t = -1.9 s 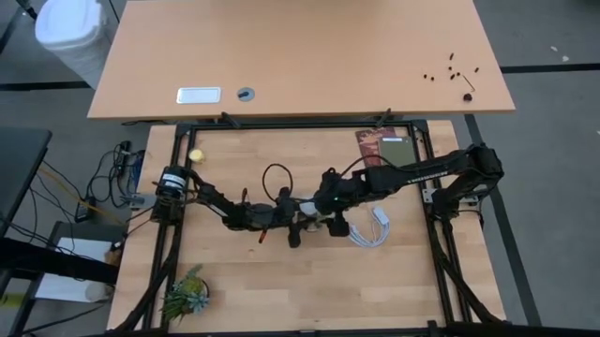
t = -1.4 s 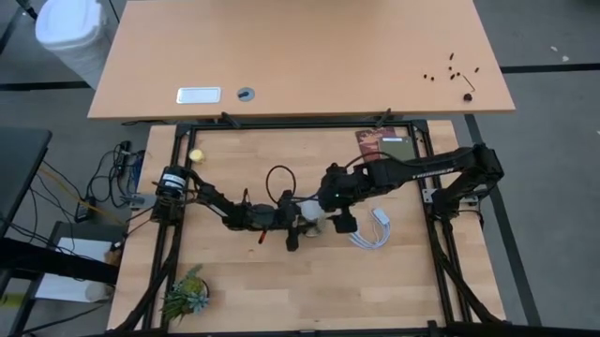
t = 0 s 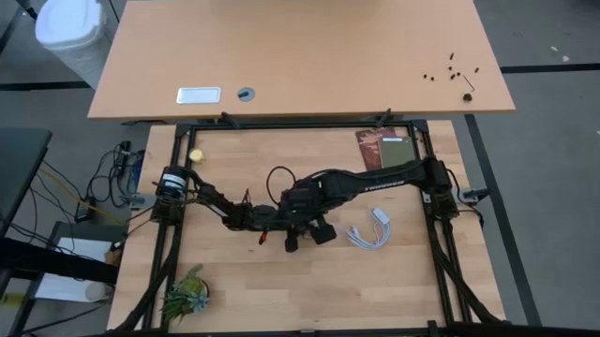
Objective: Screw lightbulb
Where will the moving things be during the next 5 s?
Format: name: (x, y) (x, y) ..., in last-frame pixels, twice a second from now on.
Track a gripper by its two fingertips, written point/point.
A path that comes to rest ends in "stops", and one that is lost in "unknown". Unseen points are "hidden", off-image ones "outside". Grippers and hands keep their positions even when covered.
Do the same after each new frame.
robot's right gripper: (312, 230)/(302, 206) (310, 227)/(302, 204) (311, 224)/(305, 209) (308, 223)/(307, 206) (301, 218)/(307, 202) (298, 211)/(308, 198) (296, 211)/(307, 195) (295, 213)/(305, 195) (293, 212)/(303, 194) (294, 214)/(302, 195) (302, 226)/(299, 205)

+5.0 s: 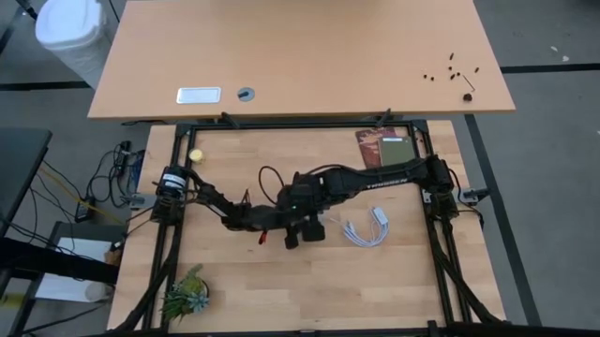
robot's right gripper: (302, 226)/(299, 205) (307, 218)/(300, 194) (323, 220)/(313, 195) (311, 226)/(301, 203) (307, 225)/(299, 205) (307, 224)/(301, 209) (309, 230)/(304, 214) (310, 231)/(307, 214) (304, 225)/(308, 208) (302, 219)/(312, 205) (299, 220)/(310, 203)

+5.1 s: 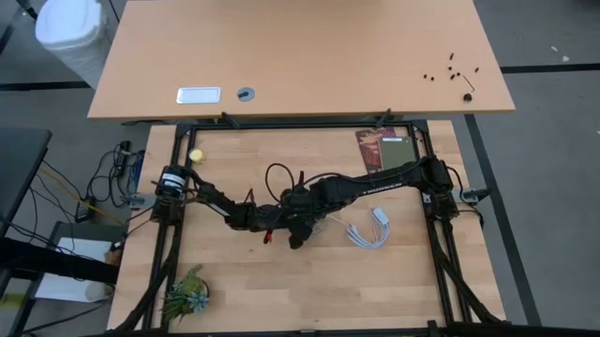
robot's right gripper: (299, 220)/(311, 202) (300, 217)/(310, 198) (301, 225)/(306, 204) (313, 227)/(307, 205) (316, 227)/(302, 205) (313, 227)/(297, 209) (313, 226)/(302, 213) (306, 230)/(301, 214) (302, 225)/(307, 209) (301, 224)/(308, 206) (305, 231)/(301, 206)

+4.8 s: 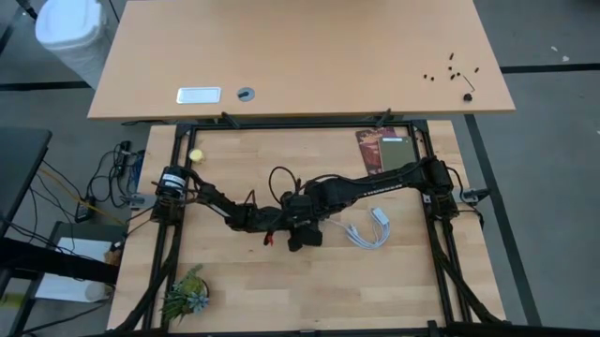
robot's right gripper: (304, 231)/(306, 207) (309, 230)/(298, 207) (315, 227)/(297, 211) (313, 226)/(299, 208) (310, 227)/(302, 206) (312, 224)/(306, 209) (307, 224)/(310, 208) (303, 224)/(311, 209) (306, 232)/(302, 208) (314, 226)/(297, 208) (314, 224)/(298, 211)

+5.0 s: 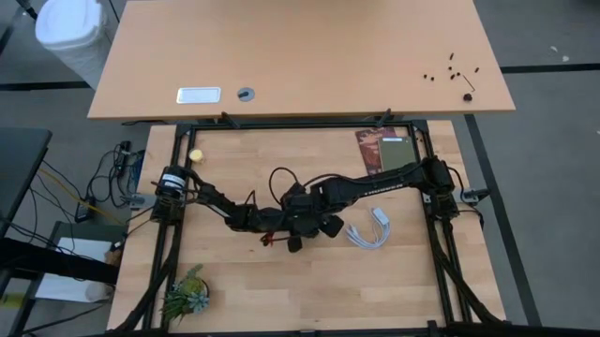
robot's right gripper: (314, 224)/(298, 211) (309, 229)/(303, 211) (302, 226)/(310, 211) (309, 229)/(302, 207) (318, 228)/(300, 211) (311, 229)/(301, 214) (306, 229)/(302, 212) (300, 226)/(307, 210) (312, 230)/(300, 209) (315, 227)/(301, 213) (309, 229)/(306, 213)

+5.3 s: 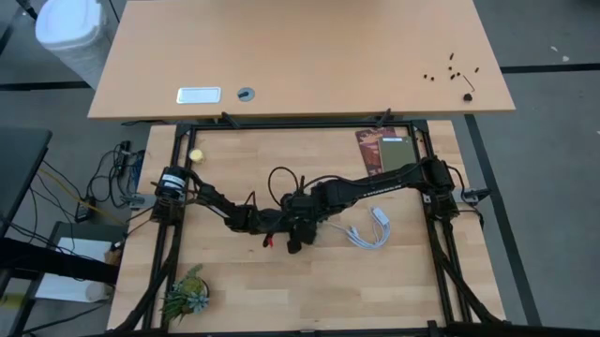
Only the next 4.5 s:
robot's right gripper: (304, 227)/(311, 213) (305, 231)/(302, 207) (317, 228)/(298, 212) (316, 229)/(304, 217) (307, 231)/(305, 215) (302, 230)/(307, 214) (313, 231)/(302, 212) (310, 228)/(303, 211) (307, 226)/(309, 210) (304, 223)/(312, 207)

